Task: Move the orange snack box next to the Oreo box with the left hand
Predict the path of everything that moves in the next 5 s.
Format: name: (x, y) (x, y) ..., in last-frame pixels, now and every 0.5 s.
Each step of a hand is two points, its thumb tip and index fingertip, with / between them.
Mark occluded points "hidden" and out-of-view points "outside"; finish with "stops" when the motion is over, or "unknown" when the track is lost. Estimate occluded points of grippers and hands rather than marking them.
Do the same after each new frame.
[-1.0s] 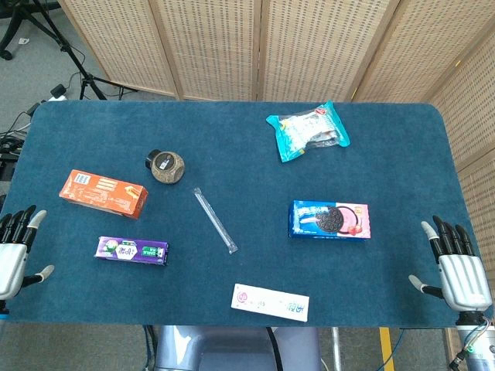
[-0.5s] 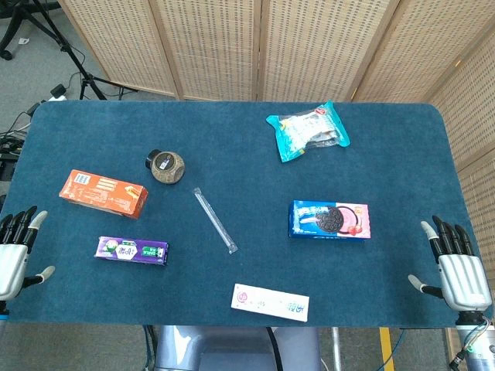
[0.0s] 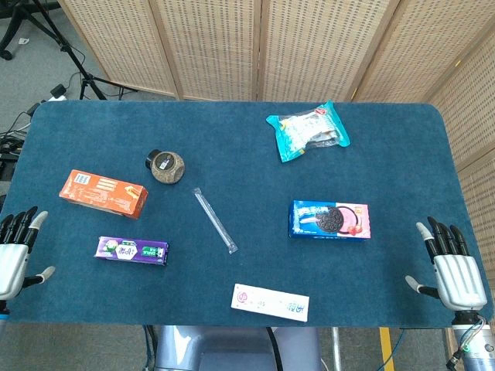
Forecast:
orange snack box: (104, 194) (104, 194) (104, 194) (104, 194) (104, 194) (104, 194) (104, 194) (104, 194) (106, 189) (124, 185) (161, 193)
left robot hand: (53, 267)/(46, 212) (54, 266)/(47, 209) (58, 260)/(52, 203) (70, 236)/(72, 180) (80, 224)/(89, 173) (85, 221)/(96, 173) (90, 215)/(103, 169) (101, 216)/(116, 173) (104, 206)/(116, 171) (120, 203)/(131, 167) (155, 211)/(165, 173)

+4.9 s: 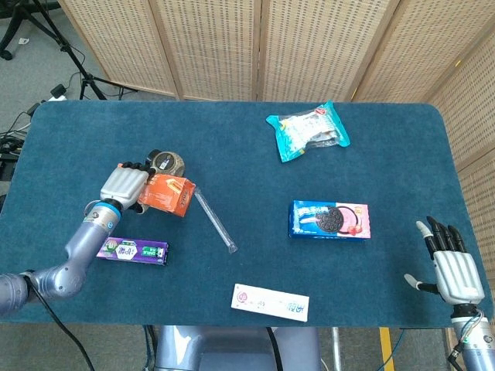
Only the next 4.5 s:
orange snack box: (152, 190) (195, 204) (213, 211) (220, 215) (223, 212) (227, 209) (230, 209) (237, 208) stops
left robot hand: (146, 208)/(155, 171) (190, 223)/(204, 183) (210, 229)/(225, 192) (222, 233)/(233, 197) (229, 230)/(237, 196) (232, 227)/(239, 192) (237, 226)/(242, 191) (238, 222)/(246, 175) (214, 203)/(220, 147) (168, 183)/(170, 121)
right robot hand: (405, 275)/(418, 222) (410, 274)/(425, 220) (411, 274)/(427, 220) (413, 273)/(430, 218) (413, 273)/(430, 218) (412, 274)/(428, 219) (411, 273)/(429, 217) (412, 272)/(430, 217) (411, 272)/(429, 217) (407, 273)/(423, 219)

